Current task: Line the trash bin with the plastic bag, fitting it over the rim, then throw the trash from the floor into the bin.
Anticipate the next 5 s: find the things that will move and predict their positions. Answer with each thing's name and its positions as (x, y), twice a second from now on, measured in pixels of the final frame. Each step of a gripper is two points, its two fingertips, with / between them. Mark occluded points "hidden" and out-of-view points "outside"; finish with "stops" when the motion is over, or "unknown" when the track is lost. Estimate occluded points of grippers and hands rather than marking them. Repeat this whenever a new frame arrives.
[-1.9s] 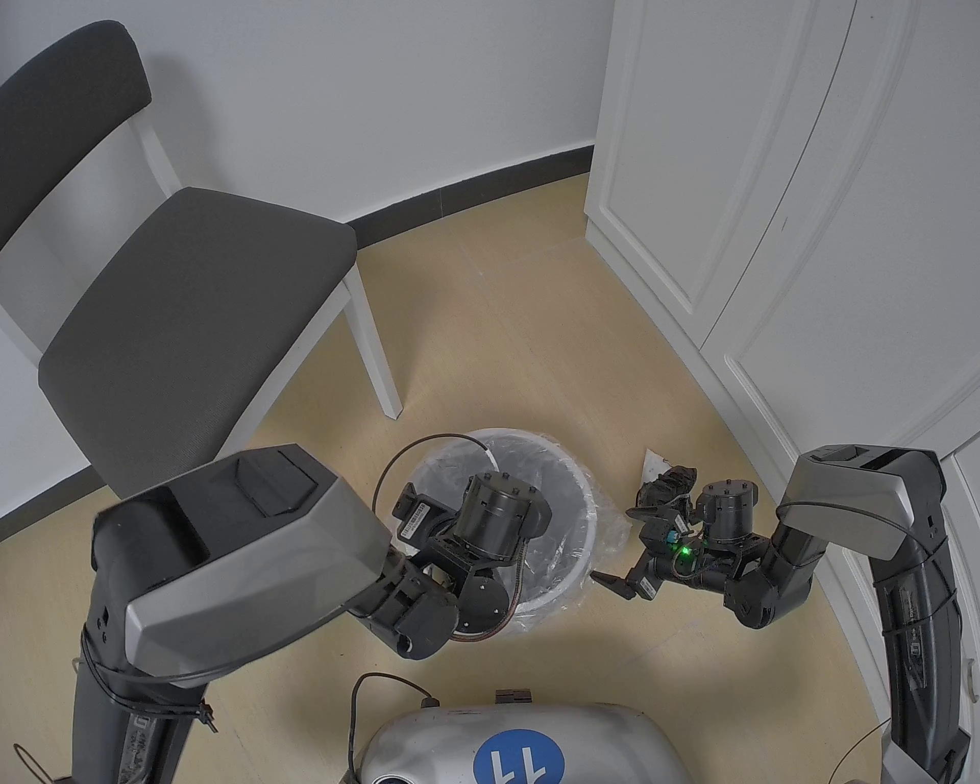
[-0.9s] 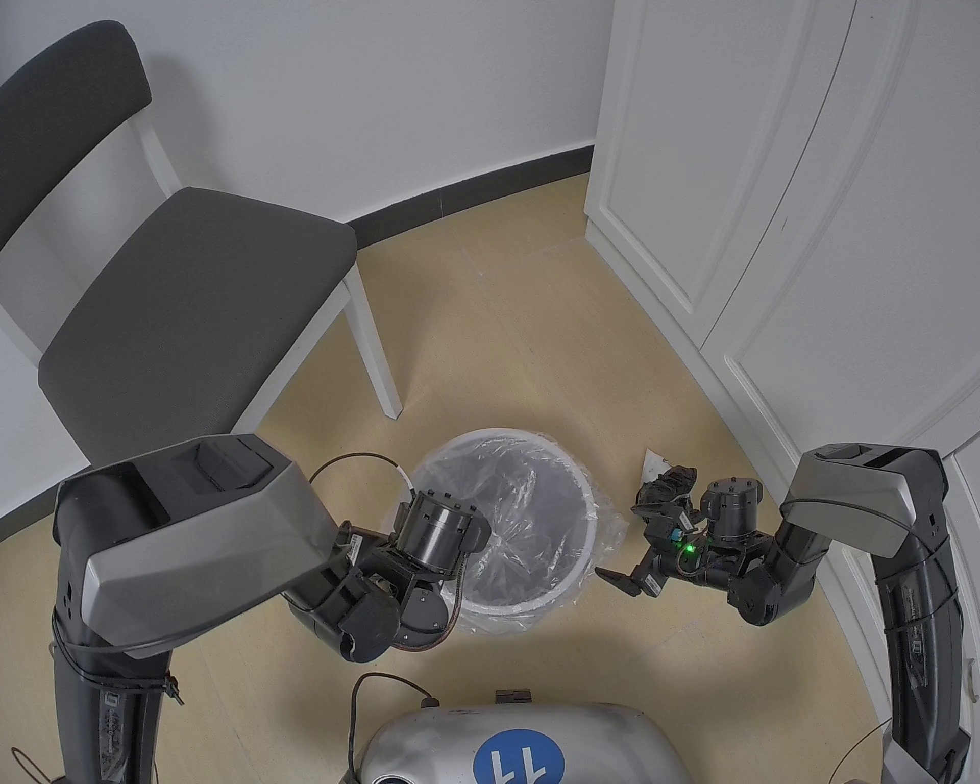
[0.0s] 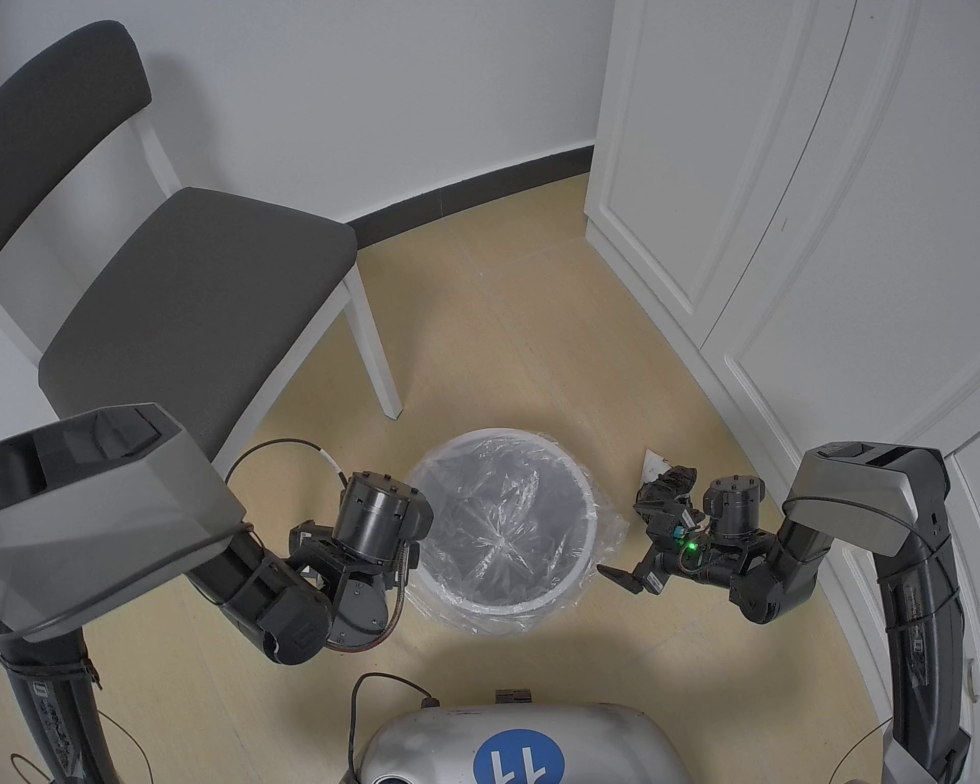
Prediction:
round white trash bin: (502, 524) (502, 524) (502, 522) (499, 522) (493, 513) (483, 504) stops
clear plastic bag: (507, 530) (507, 530) (507, 534) (504, 533) (494, 524) (485, 516) stops
robot's left gripper: (314, 526)/(396, 535) (306, 545)/(380, 549) (332, 552)/(401, 556) (326, 553)/(395, 555) (325, 548)/(396, 547) (321, 550)/(392, 548) (316, 564)/(388, 566) (309, 577)/(386, 586) (297, 560)/(377, 572) (285, 534)/(373, 553) (269, 511)/(362, 531)
robot's right gripper: (602, 566)/(636, 509) (602, 562)/(637, 505) (613, 554)/(648, 496) (607, 564)/(642, 509) (578, 520)/(620, 474) (565, 541)/(604, 493) (612, 571)/(658, 521) (699, 514)/(754, 481) (723, 485)/(776, 483) (669, 507)/(726, 500) (655, 513)/(711, 507)

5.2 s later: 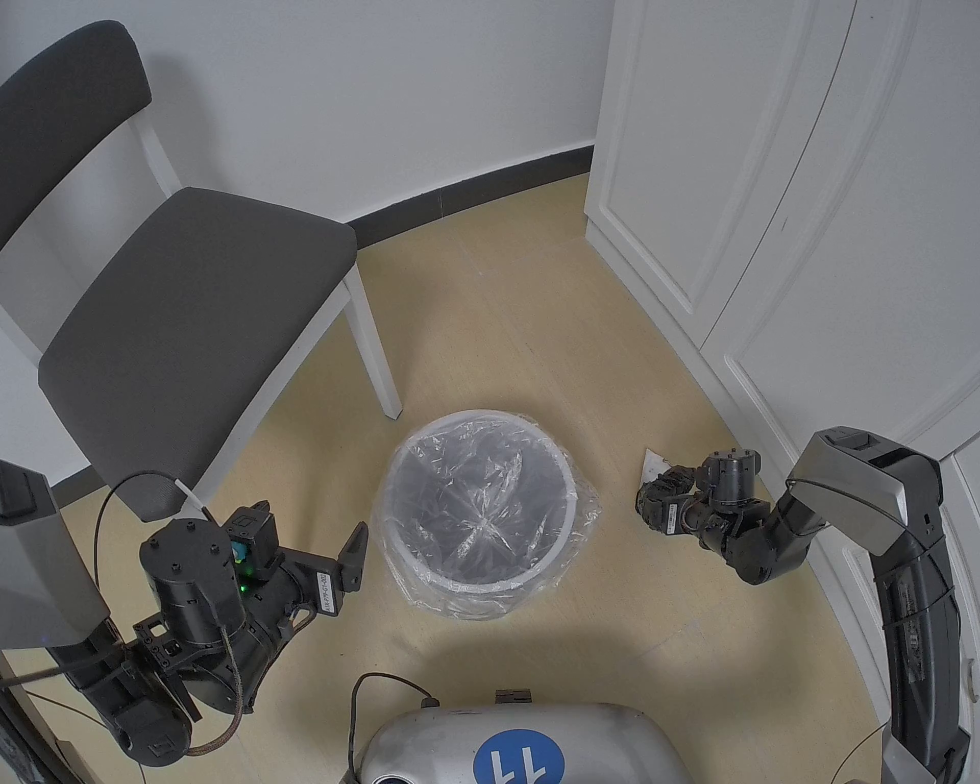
crumpled black and white trash: (668, 495) (665, 497) (664, 500) (656, 502) (648, 504) (658, 492) (679, 470) (699, 443) (711, 403) (687, 383) (637, 393)
robot's left gripper: (268, 508)/(361, 527) (270, 508)/(364, 527) (284, 516)/(377, 537) (284, 519)/(377, 540) (286, 522)/(379, 544) (294, 526)/(388, 550) (322, 544)/(418, 570) (337, 539)/(438, 568) (304, 477)/(414, 505) (249, 417)/(359, 436) (189, 371)/(295, 380)
robot's right gripper: (651, 500)/(707, 496) (636, 484)/(688, 486) (625, 489)/(675, 494) (648, 494)/(654, 495) (641, 502)/(644, 502) (653, 506)/(656, 506) (677, 474)/(680, 474) (701, 426)/(705, 426) (716, 386)/(720, 386) (686, 364)/(690, 364) (640, 376)/(644, 376)

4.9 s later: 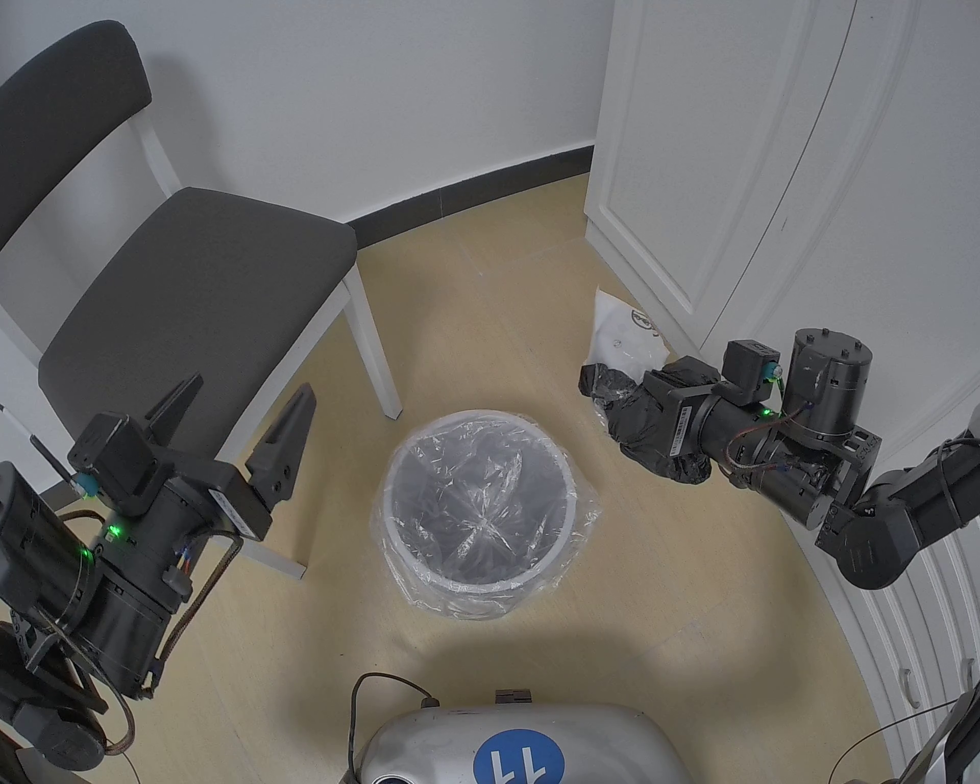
crumpled black and white trash: (648, 395) (596, 383) (601, 401) (615, 401) (603, 403) (558, 448) (506, 473) (474, 475) (473, 505) (483, 508) (474, 511)
robot's left gripper: (198, 379)/(305, 390) (151, 351)/(252, 353) (74, 314)/(161, 300) (14, 307)/(86, 302) (19, 308)/(93, 302) (42, 320)/(120, 317) stops
robot's right gripper: (647, 378)/(651, 377) (599, 365)/(603, 366) (604, 386)/(608, 386) (622, 381)/(627, 381) (612, 379)/(617, 379) (540, 434)/(545, 434) (509, 452)/(514, 453) (482, 455)/(486, 457) (473, 497)/(477, 499) (489, 500)/(492, 502) (476, 493)/(480, 495)

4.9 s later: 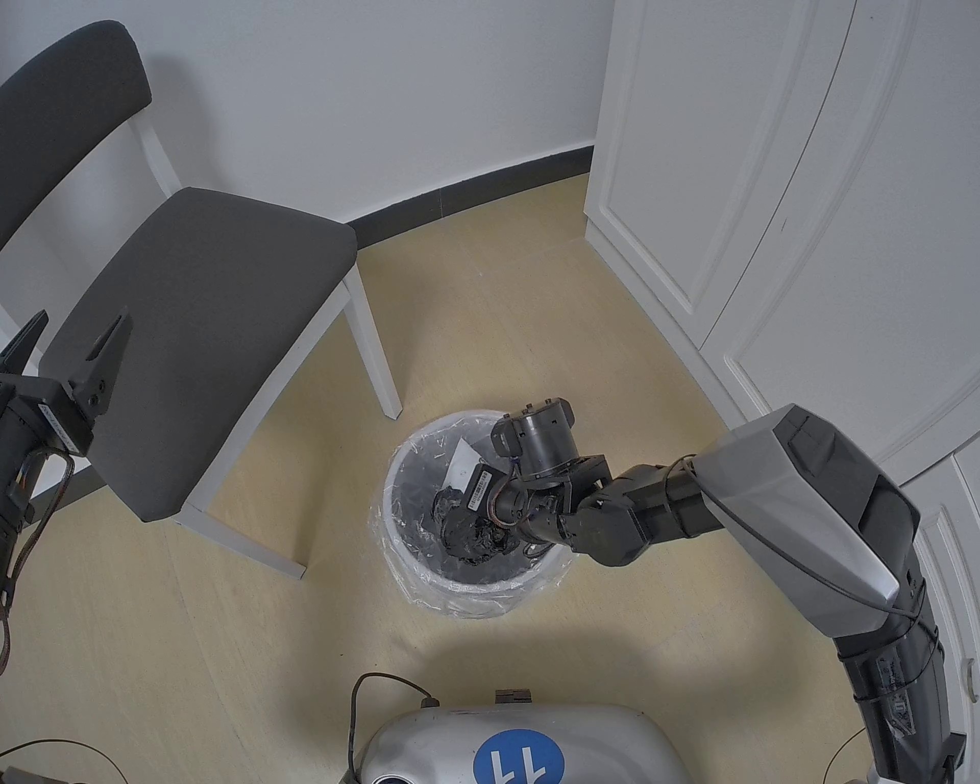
crumpled black and white trash: (476, 508) (467, 520) (469, 522) stops
robot's left gripper: (45, 318)/(124, 314) (51, 322)/(131, 321) (51, 324)/(131, 322) (52, 325)/(132, 324) (52, 327)/(133, 327) (52, 326)/(132, 326) (54, 328)/(135, 328) (77, 343)/(161, 351) (111, 371)/(195, 379) (116, 377)/(199, 382) (82, 352)/(163, 351)
robot's right gripper: (479, 498)/(483, 499) (465, 507)/(469, 507) (465, 513)/(468, 513) (468, 510)/(473, 510) (429, 508)/(500, 503) (433, 477)/(507, 467) (434, 463)/(510, 452) (470, 449)/(550, 433) (651, 332)/(731, 330) (866, 300)/(921, 316) (974, 348)/outside

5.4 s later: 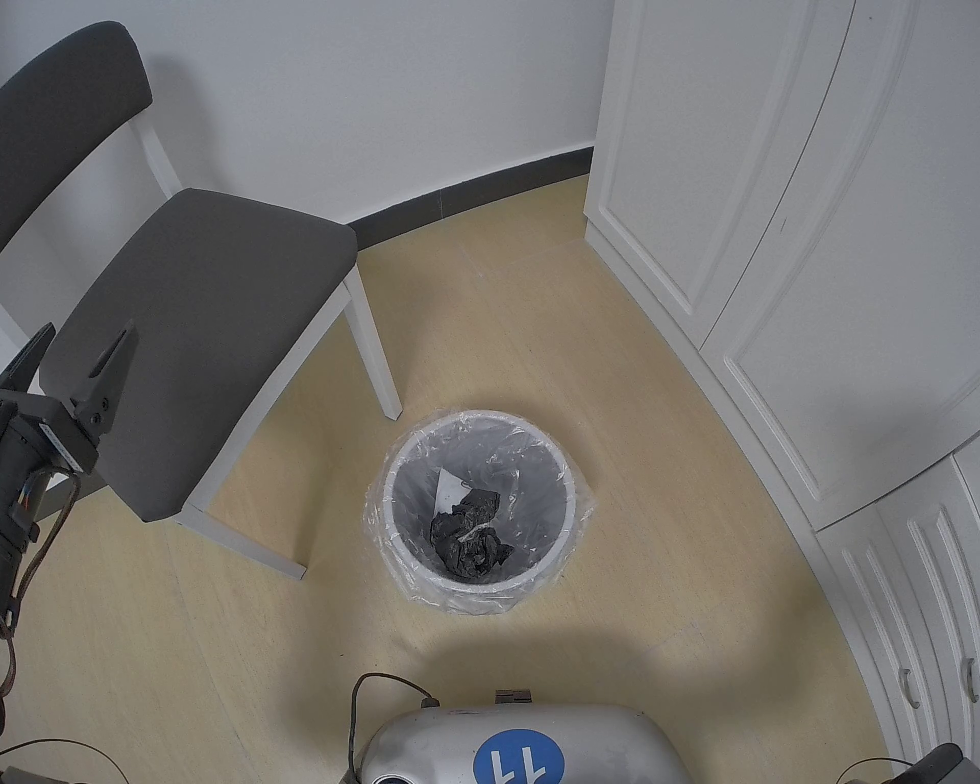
robot's left gripper: (51, 329)/(129, 326) (15, 299)/(86, 287) (1, 288)/(68, 271) outside/(53, 267) outside/(34, 323) outside outside outside/(18, 619) (23, 648)/(84, 669) (21, 646)/(88, 672) (45, 657)/(117, 696)
robot's right gripper: outside outside outside outside outside outside outside outside outside (958, 609)/outside (931, 639)/outside

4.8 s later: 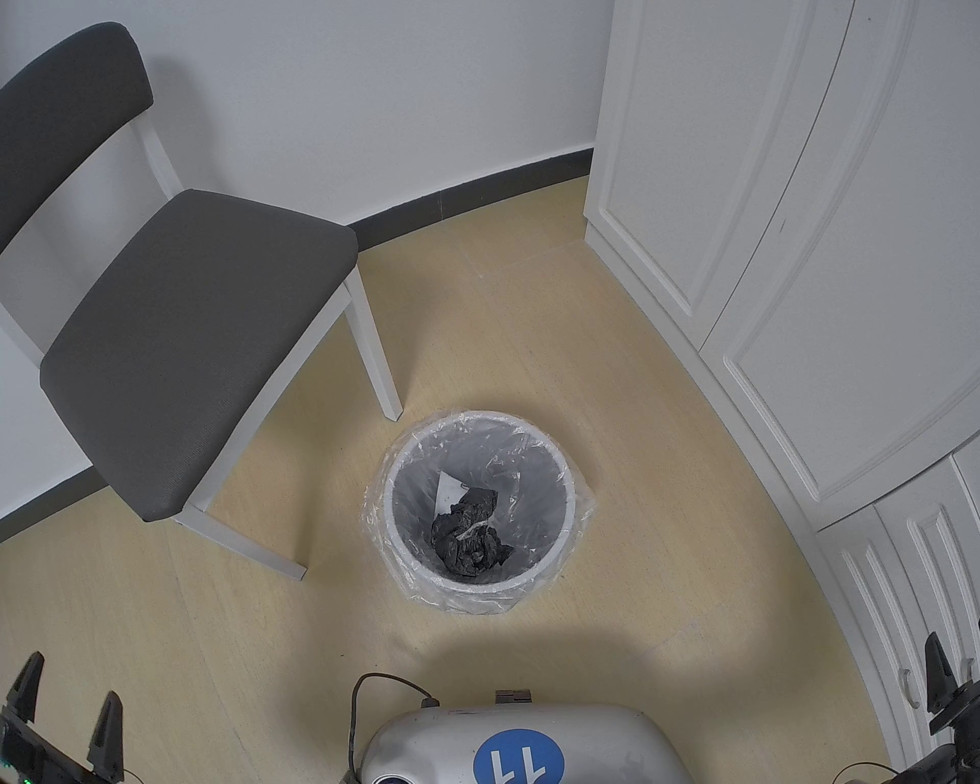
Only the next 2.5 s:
robot's right gripper: (934, 636)/outside (927, 642)/(976, 621) (918, 651)/(968, 623) (911, 661)/(963, 634) stops

